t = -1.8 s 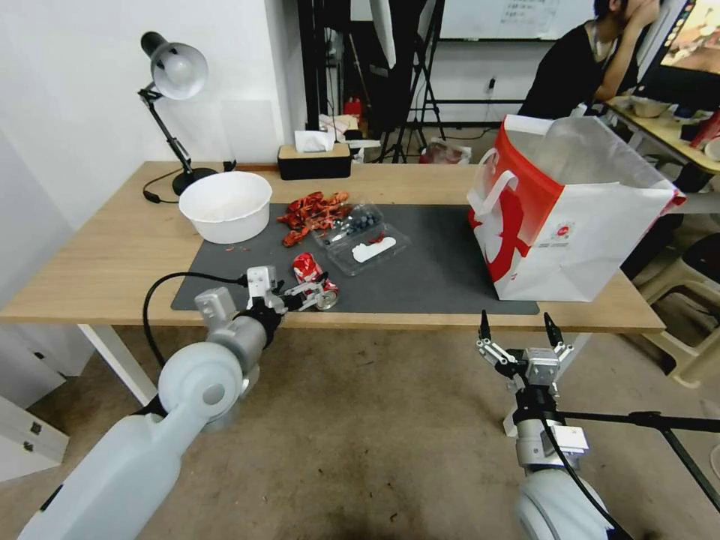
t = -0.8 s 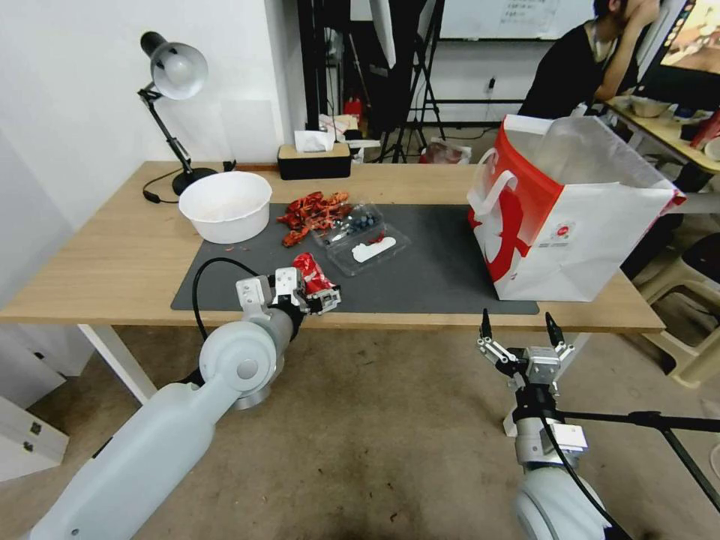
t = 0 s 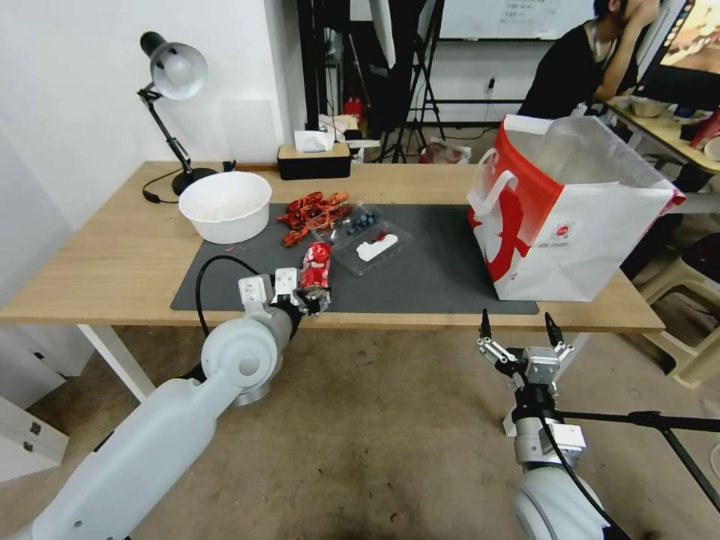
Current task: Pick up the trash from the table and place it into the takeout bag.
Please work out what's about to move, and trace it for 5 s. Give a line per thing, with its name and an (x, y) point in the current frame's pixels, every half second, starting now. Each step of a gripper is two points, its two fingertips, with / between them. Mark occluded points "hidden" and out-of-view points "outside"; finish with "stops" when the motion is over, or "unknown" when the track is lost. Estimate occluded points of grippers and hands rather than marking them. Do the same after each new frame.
crushed red soda can: (316, 272) (340, 217) (363, 161) (451, 112) (571, 91) hidden hidden hidden hidden hidden hidden
robot's left gripper: (306, 294)/(329, 291) (304, 245)/(327, 248) (344, 185)/(366, 197) (419, 137)/(441, 154) (533, 114)/(555, 136) (567, 123)/(588, 146) (552, 119)/(589, 158) (470, 107)/(518, 128) (378, 117)/(423, 125) (316, 149)/(358, 156) (262, 179)/(306, 188)

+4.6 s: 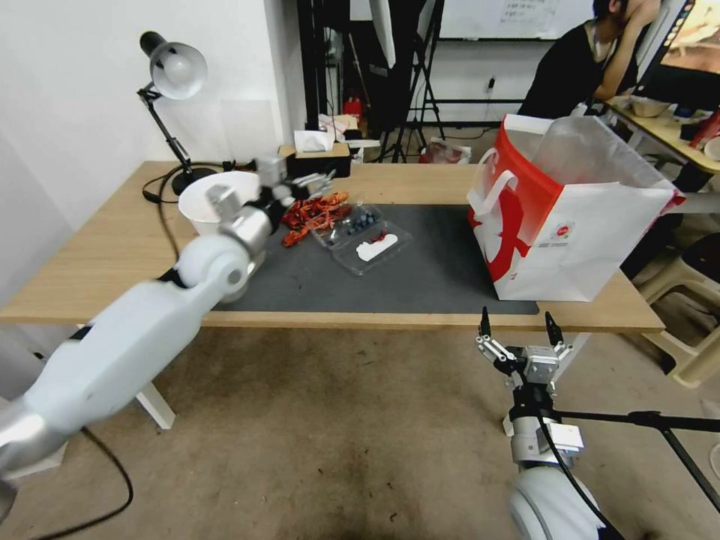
robot's left gripper: (297, 155)/(339, 160) (255, 185)/(301, 194) (233, 225)/(281, 235) (213, 261)/(265, 271) (205, 283)/(257, 289) (207, 295)/(256, 299) stops

